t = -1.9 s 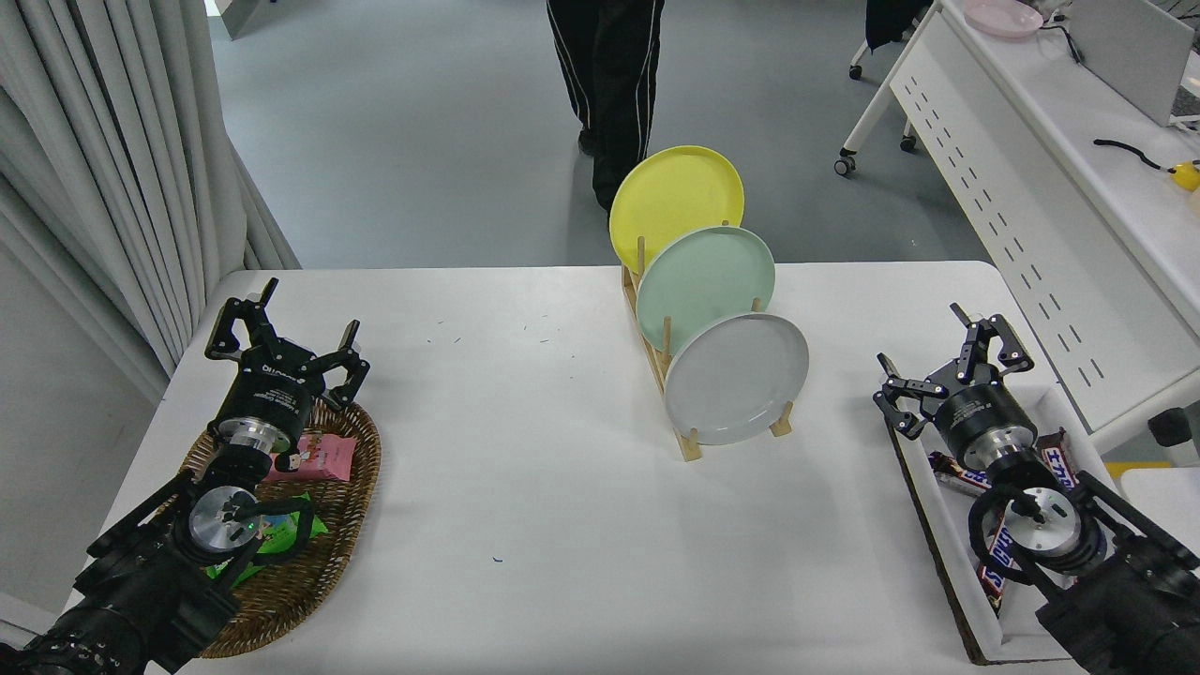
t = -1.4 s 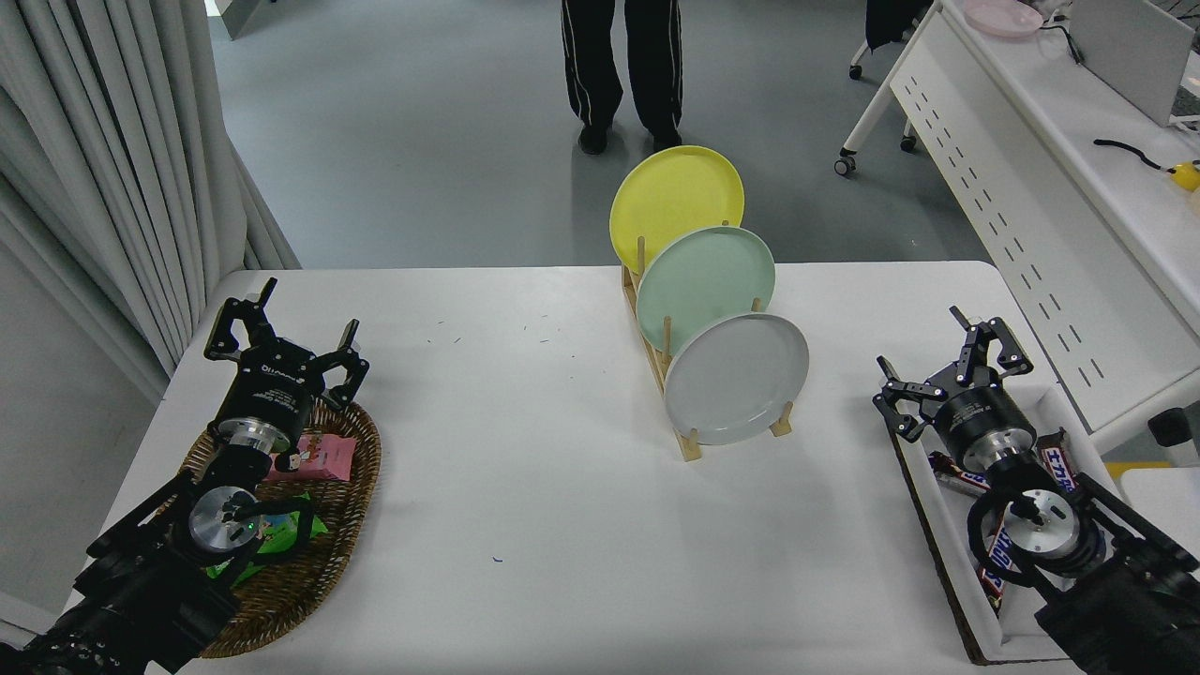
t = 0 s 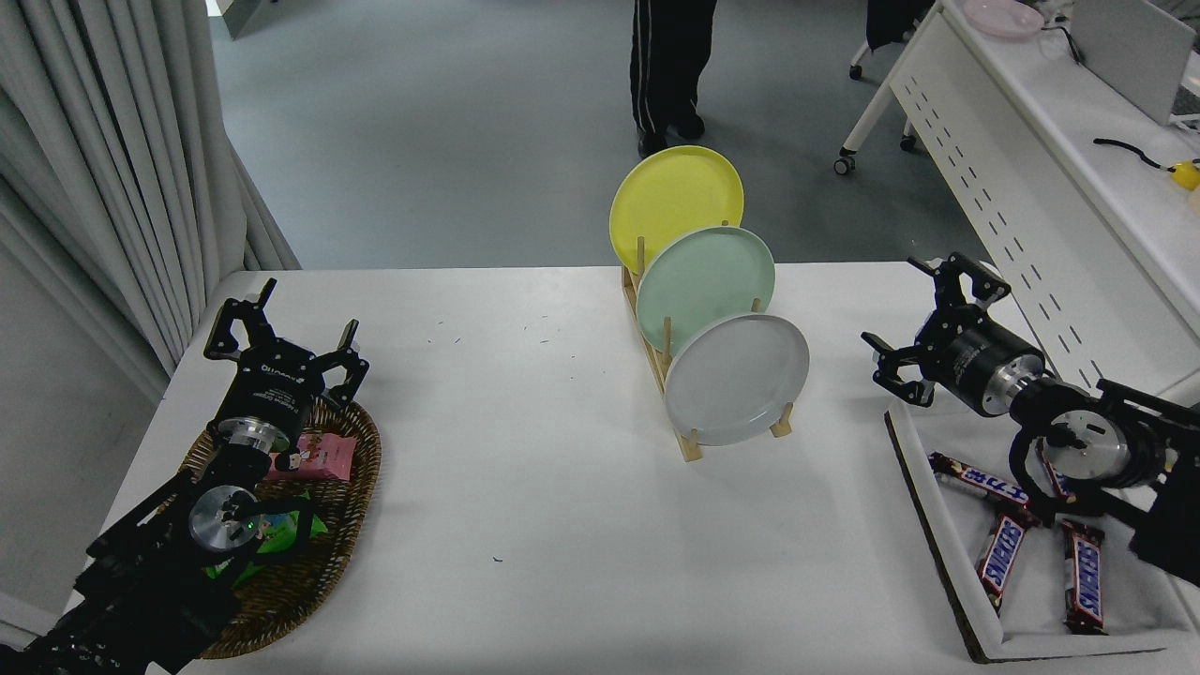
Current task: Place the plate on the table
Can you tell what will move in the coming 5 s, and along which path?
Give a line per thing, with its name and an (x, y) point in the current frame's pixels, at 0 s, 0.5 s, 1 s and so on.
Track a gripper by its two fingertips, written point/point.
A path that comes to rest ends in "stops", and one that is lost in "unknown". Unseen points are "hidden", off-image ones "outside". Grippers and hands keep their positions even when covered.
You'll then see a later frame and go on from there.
robot's right gripper: (917, 261)/(874, 328) (879, 273)/(860, 352) (841, 255)/(831, 336) (797, 276)/(797, 354) (758, 263)/(762, 340) (739, 258)/(743, 334) (747, 276)/(750, 320) (743, 280)/(745, 316) (751, 284)/(751, 309) (757, 289)/(758, 308) (759, 290)/(759, 304)

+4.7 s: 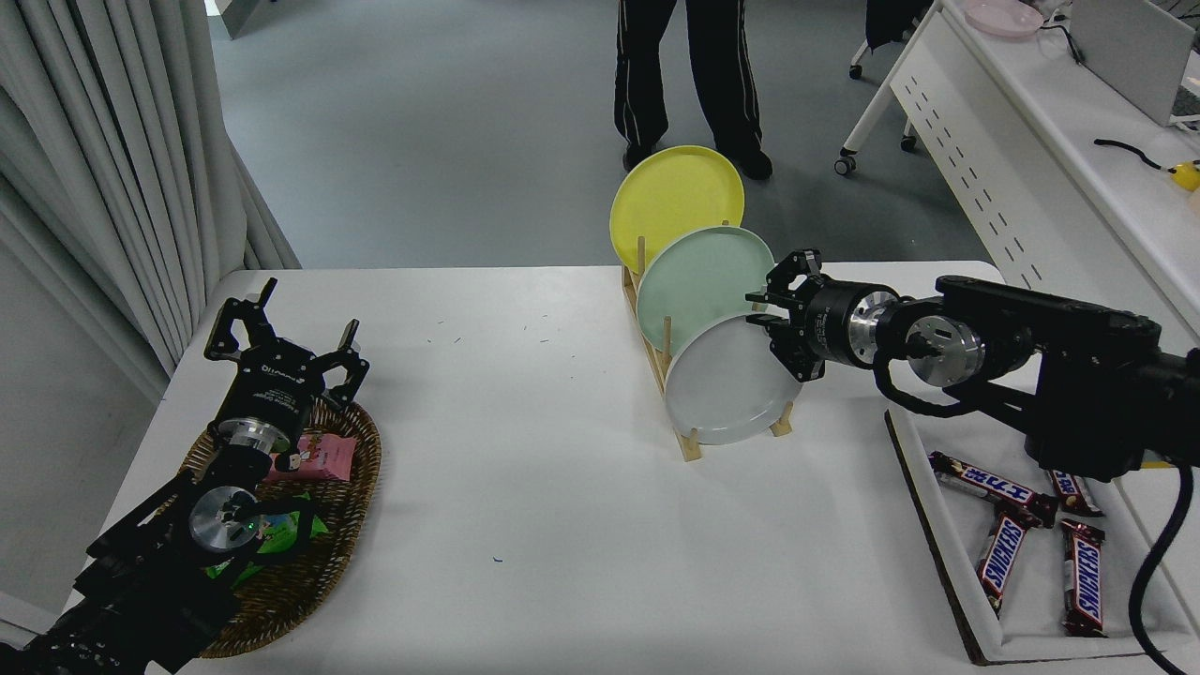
grey plate: (737, 379) (737, 375) (742, 374) (741, 371) (726, 355) (703, 338) (704, 400) (664, 445) (660, 497) (625, 519) (624, 527)
robot's right gripper: (759, 289)/(759, 307) (759, 291)/(759, 302) (760, 296)/(760, 296) (758, 298)/(758, 298) (742, 270)/(742, 270) (744, 252)/(744, 252) (760, 331)/(760, 331) (735, 387)/(735, 387) (731, 453)/(731, 453) (701, 487)/(701, 487) (701, 504)/(701, 504)

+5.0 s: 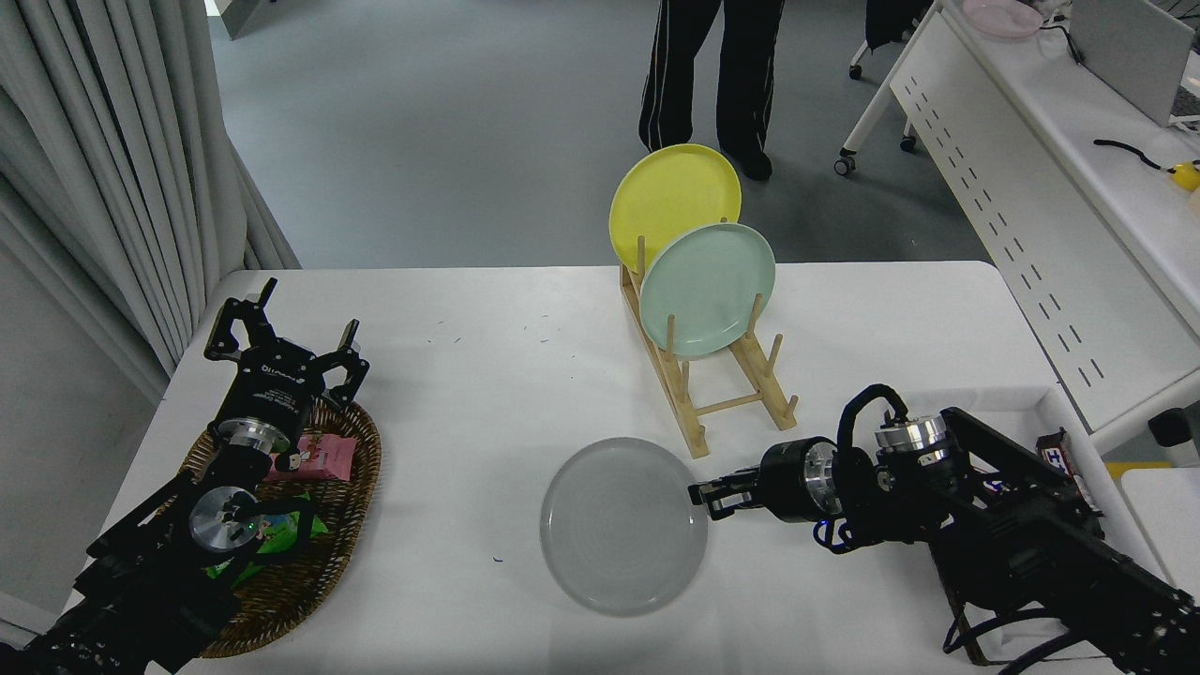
grey plate: (624, 527) (615, 536) (609, 544) (609, 546) (611, 548) (610, 553) (606, 562) stops
robot's right gripper: (701, 504)/(701, 504) (692, 515)/(692, 515) (686, 521)/(686, 521) (687, 523)/(687, 523) (687, 526)/(687, 526) (688, 533)/(688, 533) (717, 519)/(663, 540) (667, 471)/(615, 500) (650, 339)/(597, 380) (759, 229)/(701, 289) (864, 220)/(804, 279)

